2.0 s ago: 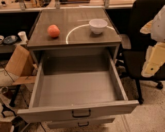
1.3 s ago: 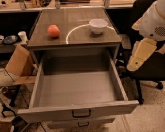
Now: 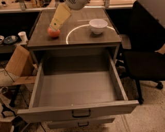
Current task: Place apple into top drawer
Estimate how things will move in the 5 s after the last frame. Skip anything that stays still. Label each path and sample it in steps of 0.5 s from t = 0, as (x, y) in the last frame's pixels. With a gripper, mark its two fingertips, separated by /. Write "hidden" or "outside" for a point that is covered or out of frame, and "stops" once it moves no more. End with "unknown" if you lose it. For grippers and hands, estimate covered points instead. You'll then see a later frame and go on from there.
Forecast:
robot gripper with yellow fingers: (52, 29)/(62, 2) (51, 30)/(61, 4) (50, 32)/(59, 7) (47, 32)/(56, 10) (44, 32)/(52, 12) (38, 34)/(50, 17) (29, 35)/(51, 23) (31, 36)/(50, 25) (32, 35)/(50, 25) (33, 34)/(51, 23) (39, 36)/(55, 25)

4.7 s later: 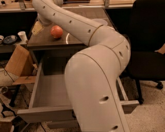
red apple: (57, 32) (57, 32) (56, 32) (57, 31) (59, 28) (63, 27) (69, 33) (72, 42) (71, 55) (69, 66) (69, 69)
robot gripper with yellow fingers: (34, 34)/(52, 23) (42, 38)/(57, 27) (47, 39)/(59, 28) (51, 38)/(59, 27) (54, 35)/(60, 24) (57, 35)/(61, 23) (63, 41)/(67, 28) (67, 50)/(70, 37) (67, 64)/(69, 50) (67, 74)/(67, 62) (67, 77)/(67, 65)

